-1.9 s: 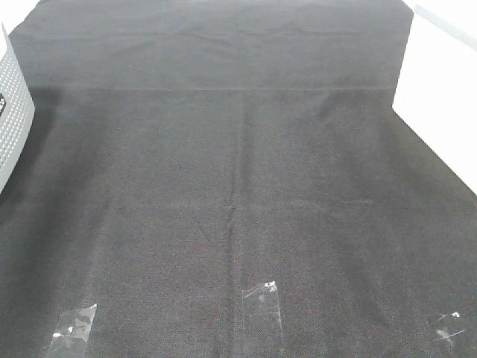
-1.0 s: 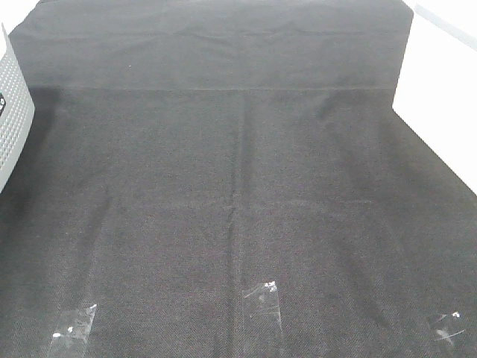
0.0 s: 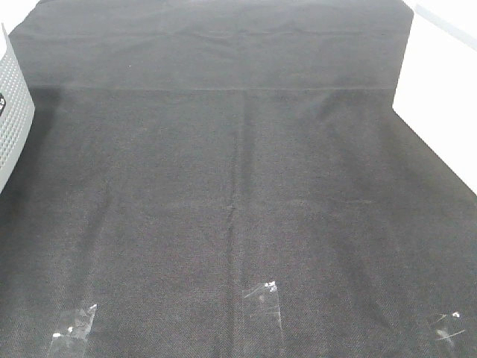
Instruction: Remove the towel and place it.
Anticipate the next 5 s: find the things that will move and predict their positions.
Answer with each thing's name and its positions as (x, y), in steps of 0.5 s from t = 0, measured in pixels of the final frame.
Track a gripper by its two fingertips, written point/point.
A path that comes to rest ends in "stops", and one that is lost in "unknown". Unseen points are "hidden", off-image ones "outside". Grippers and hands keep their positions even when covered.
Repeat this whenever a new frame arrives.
blue towel: hidden hidden hidden hidden hidden (39, 30) (67, 59) (74, 58) (87, 49) stops
right gripper: outside outside outside outside outside outside outside (385, 157)/(411, 136) (282, 100)/(300, 76) (213, 76)/(220, 62) (158, 58)/(172, 50)

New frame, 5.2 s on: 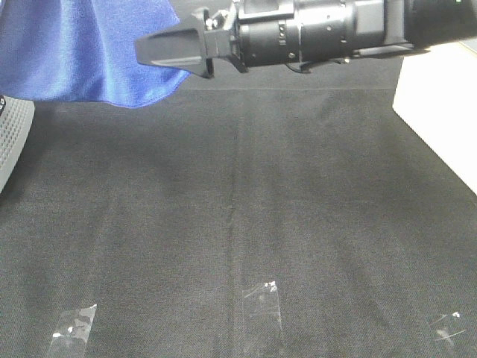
blue towel: (88, 48) (87, 49) (88, 49) (94, 45) (97, 40) (160, 61) (230, 76) (210, 75) (194, 63) (214, 51) (228, 50)
right gripper: (136, 51)/(153, 45) (123, 64)/(138, 58) (137, 63)/(139, 60) (161, 47)/(163, 44) outside outside outside outside outside outside outside

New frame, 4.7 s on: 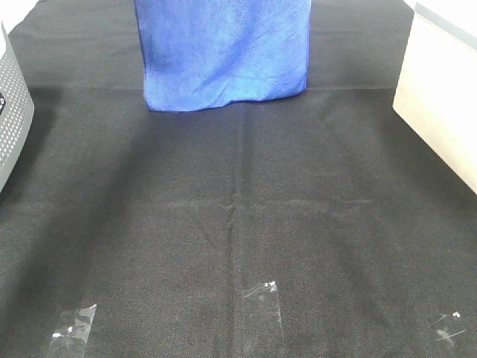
blue towel: (224, 49) (231, 51) (228, 52) (223, 55) (225, 61) (214, 68) (218, 86) (226, 151) (227, 222) (236, 257) (243, 258)
right gripper: outside outside outside outside outside outside (395, 48)/(398, 49) (421, 142)/(424, 144) (440, 256)/(443, 258) outside outside

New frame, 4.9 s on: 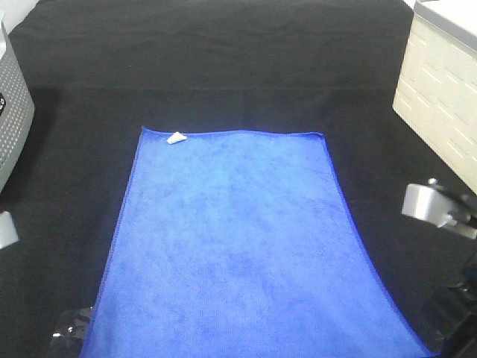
left gripper: outside outside outside outside outside outside outside outside outside (109, 295)/(26, 291) (89, 141)/(28, 136)
right gripper: outside outside outside outside outside outside outside outside outside (379, 237)/(434, 234) (402, 108)/(449, 122)

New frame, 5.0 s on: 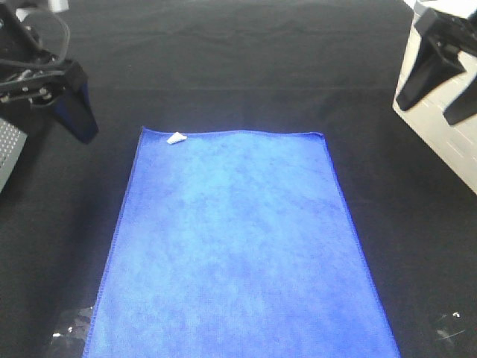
blue towel: (238, 255) (238, 255) (238, 255) (238, 255) (238, 255) (238, 255) (238, 255) (238, 255) (238, 255) (238, 253) (238, 242)
left gripper: (89, 141)/(28, 136) (117, 120)/(63, 114) (127, 118)/(74, 119) (139, 131)/(92, 137) (149, 142)/(105, 148) (154, 143)/(112, 148) (170, 144)/(127, 147) (187, 148)/(148, 147) (192, 152)/(164, 150) (178, 149)/(173, 147) (177, 118)/(172, 117)
right gripper: (402, 108)/(449, 122) (368, 70)/(412, 84) (338, 98)/(383, 102) (322, 125)/(364, 126) (317, 144)/(356, 145) (314, 150)/(353, 150) (305, 147)/(343, 149) (292, 146)/(327, 147) (284, 148)/(311, 147) (293, 146)/(297, 144) (295, 118)/(299, 116)

